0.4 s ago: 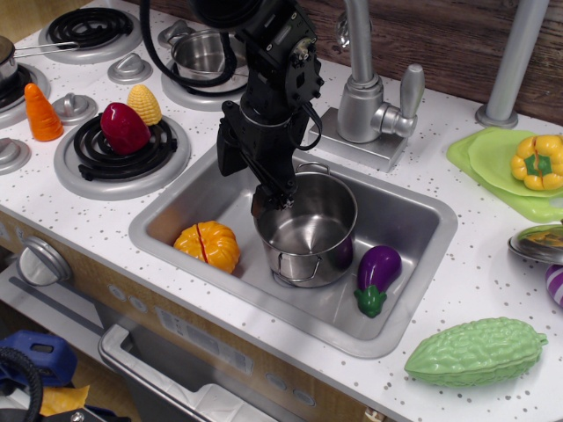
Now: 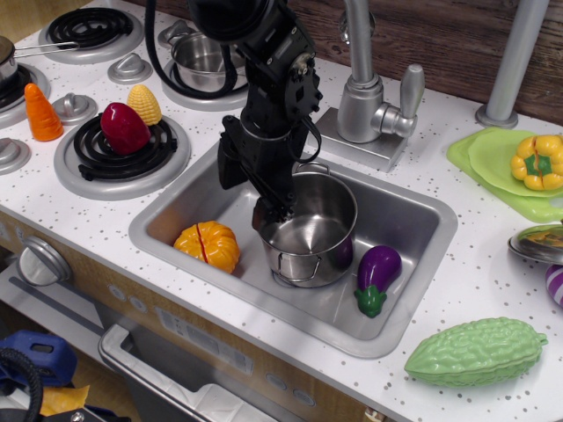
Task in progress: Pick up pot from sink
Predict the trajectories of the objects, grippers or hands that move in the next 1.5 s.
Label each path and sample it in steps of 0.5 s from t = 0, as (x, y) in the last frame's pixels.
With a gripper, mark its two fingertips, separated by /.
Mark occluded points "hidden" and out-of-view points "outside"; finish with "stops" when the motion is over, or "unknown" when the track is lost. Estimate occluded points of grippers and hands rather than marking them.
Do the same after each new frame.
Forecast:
steel pot with two handles: (306, 229) (302, 231) (298, 241) (293, 250)
black robot gripper: (258, 228)/(284, 219) (261, 244)/(284, 236) (254, 241)/(281, 236) (250, 232)/(289, 231)

